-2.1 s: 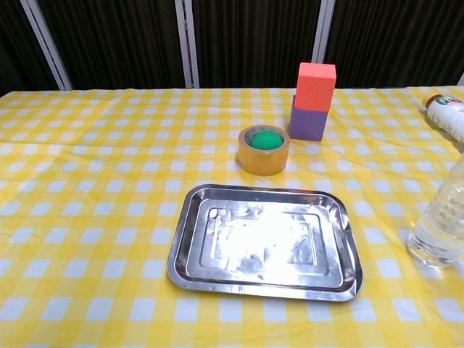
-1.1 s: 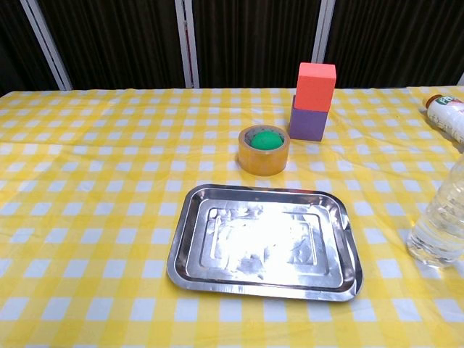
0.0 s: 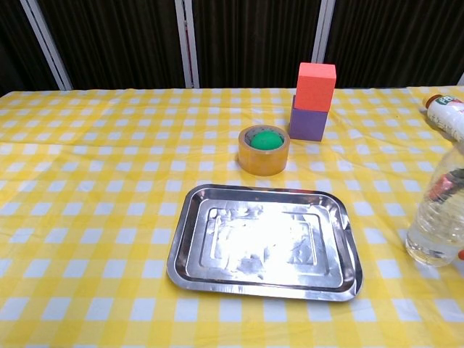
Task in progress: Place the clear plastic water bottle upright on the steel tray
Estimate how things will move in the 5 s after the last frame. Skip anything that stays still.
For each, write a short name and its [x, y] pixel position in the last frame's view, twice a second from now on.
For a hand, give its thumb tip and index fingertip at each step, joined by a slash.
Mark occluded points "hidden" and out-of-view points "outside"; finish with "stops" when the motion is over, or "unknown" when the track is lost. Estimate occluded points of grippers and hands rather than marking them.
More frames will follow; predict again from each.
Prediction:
clear plastic water bottle: [455, 201] [458, 186] [437, 159] [320, 187] [317, 141] [414, 117] [446, 128] [317, 120] [352, 115] [390, 130] [328, 163]
robot hand with orange fingertips: [460, 255]/[431, 196] [451, 210]/[441, 176] [417, 202]/[401, 158] [292, 250]/[288, 202] [284, 206]/[286, 161] [346, 162]/[345, 121] outside [287, 183]/[283, 137] [322, 176]/[317, 131] [359, 191]/[348, 146] [289, 246]/[278, 188]

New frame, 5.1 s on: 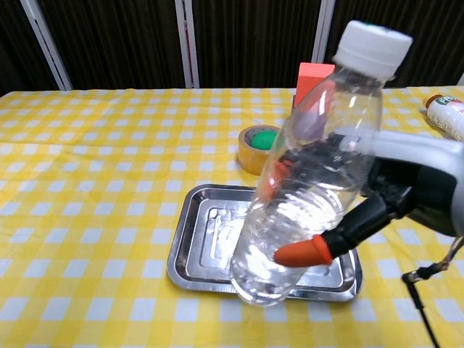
clear plastic water bottle: [316, 170] [397, 148] [434, 125] [418, 34] [430, 107] [421, 95] [447, 56] [436, 121] [392, 139] [325, 160] [305, 179]
robot hand with orange fingertips: [276, 257]/[265, 196] [365, 220]/[349, 174] [420, 167]/[399, 126] [422, 46]/[399, 21] [424, 162]/[391, 123] [418, 144]/[385, 103] [462, 79]/[422, 41] [428, 173]/[395, 130] [362, 205]/[341, 161] [292, 229]/[285, 180] [279, 237]/[279, 189]

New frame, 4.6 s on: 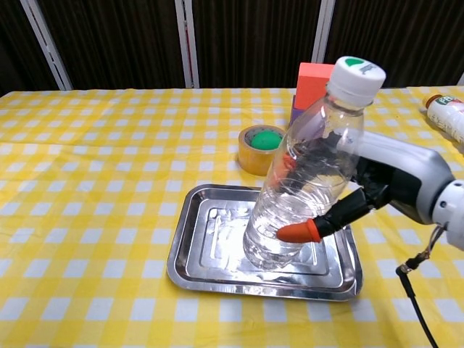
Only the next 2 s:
clear plastic water bottle: [310, 165] [304, 183] [300, 200] [298, 206] [298, 205]
robot hand with orange fingertips: [278, 234]/[273, 184] [279, 237]/[280, 190] [280, 251]/[281, 194] [299, 263]/[291, 186] [403, 248]/[385, 167]

